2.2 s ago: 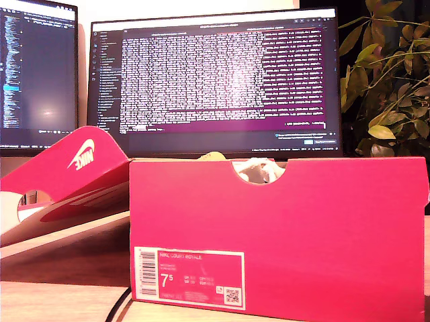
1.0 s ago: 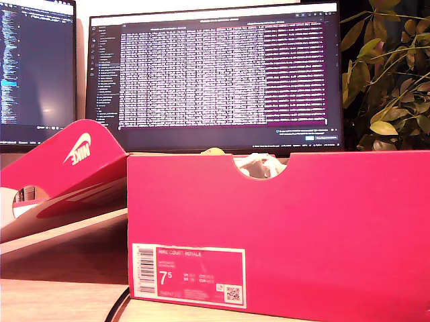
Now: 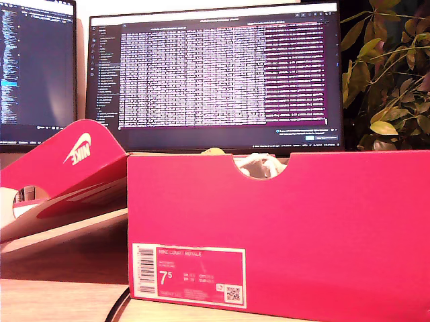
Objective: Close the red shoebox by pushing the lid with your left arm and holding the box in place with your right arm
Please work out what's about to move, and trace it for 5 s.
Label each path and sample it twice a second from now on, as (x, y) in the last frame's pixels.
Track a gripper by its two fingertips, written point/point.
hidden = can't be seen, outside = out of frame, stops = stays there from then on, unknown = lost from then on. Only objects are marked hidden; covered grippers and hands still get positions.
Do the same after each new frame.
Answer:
red shoebox lid: (70, 176) (70, 176) (70, 175) (71, 172) (74, 162) (83, 133) (105, 91) (145, 79) (184, 77) (218, 111) (253, 146)
left gripper: outside outside (15, 135)/(11, 130) (14, 128)/(10, 122) (9, 111)/(5, 106) outside outside outside outside outside outside
right gripper: outside outside (375, 196)/(385, 198) (369, 200)/(378, 201) (359, 208)/(369, 209) (358, 208)/(368, 209) (355, 205)/(364, 206) (362, 197)/(372, 198) (366, 188)/(376, 189) (358, 170)/(367, 172) (349, 152)/(358, 156)

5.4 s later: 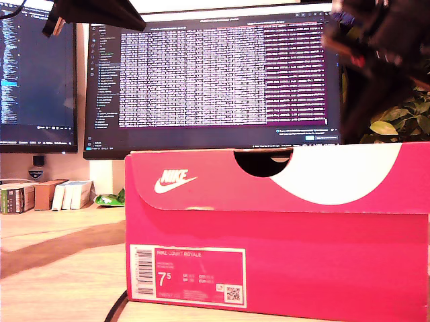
left gripper: (143, 31)/(146, 24) (133, 41)/(136, 35) (124, 51)/(127, 45) (98, 15)/(101, 10) outside (33, 31)/(36, 25) outside outside outside outside outside
right gripper: (343, 138)/(351, 142) (343, 113)/(351, 116) (344, 87)/(352, 90) outside outside outside outside outside outside outside outside

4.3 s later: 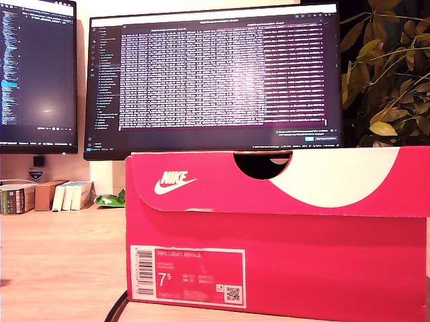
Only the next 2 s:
red shoebox lid: (281, 176) (280, 178) (278, 184) stops

